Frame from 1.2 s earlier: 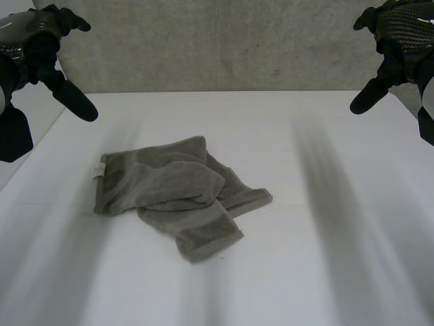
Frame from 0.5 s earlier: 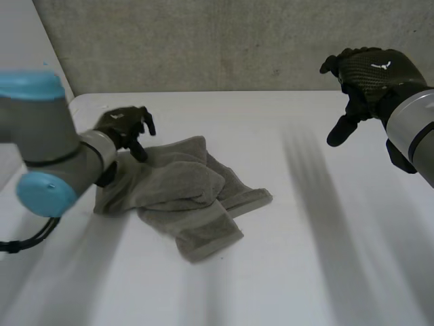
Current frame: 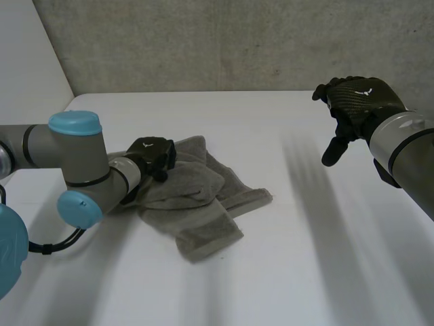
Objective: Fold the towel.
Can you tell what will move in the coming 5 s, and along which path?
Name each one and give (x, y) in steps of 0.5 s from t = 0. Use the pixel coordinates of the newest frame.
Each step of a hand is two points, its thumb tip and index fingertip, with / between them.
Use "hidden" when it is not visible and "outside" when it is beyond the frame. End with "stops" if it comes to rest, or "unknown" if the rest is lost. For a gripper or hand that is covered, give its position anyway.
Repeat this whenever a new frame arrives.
gray towel: (179, 192) (180, 192) (181, 192) (178, 186) (169, 169) (172, 143) (200, 81) (216, 73) (214, 146) (204, 164) (197, 147)
left robot hand: (163, 178)/(172, 167) (164, 172)/(173, 159) (165, 166)/(175, 150) (150, 139)/(160, 122) (115, 88)/(127, 75) (107, 72)/(118, 61) (121, 34)/(130, 24) (132, 42)/(138, 32) (135, 119)/(143, 108) (144, 124)/(153, 112) (135, 91)/(145, 78)
right robot hand: (326, 162)/(314, 98) (324, 170)/(311, 109) (321, 179)/(308, 119) (285, 186)/(272, 130) (219, 180)/(209, 135) (234, 119)/(230, 102) (263, 51)/(258, 39) (286, 52)/(278, 32) (300, 156)/(286, 112) (300, 213)/(287, 166) (320, 160)/(312, 138)

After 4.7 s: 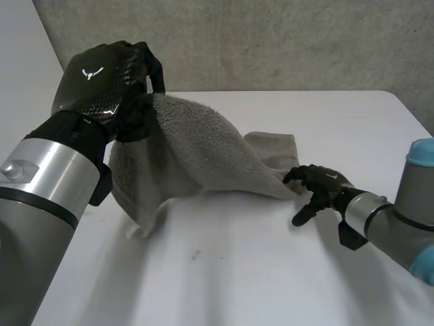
gray towel: (198, 156) (197, 141) (234, 124) (229, 78) (215, 144) (211, 175) (213, 178) (212, 178) (212, 178) (218, 176) (218, 174)
left robot hand: (149, 107)/(159, 95) (125, 79)/(136, 67) (87, 73)/(95, 61) outside (132, 215)/(136, 203) (125, 214)/(135, 175) (118, 202)/(129, 162) (111, 204)/(121, 182) (103, 216)/(112, 202) (90, 186)/(96, 176) (84, 167)/(91, 158)
right robot hand: (296, 223)/(285, 181) (336, 119)/(331, 109) (387, 73)/(375, 61) outside (311, 200)/(300, 188) (310, 216)/(296, 202) (312, 221)/(298, 206) (314, 217)/(301, 204) (316, 216)/(303, 202) (333, 220)/(322, 187) (328, 226)/(317, 192)

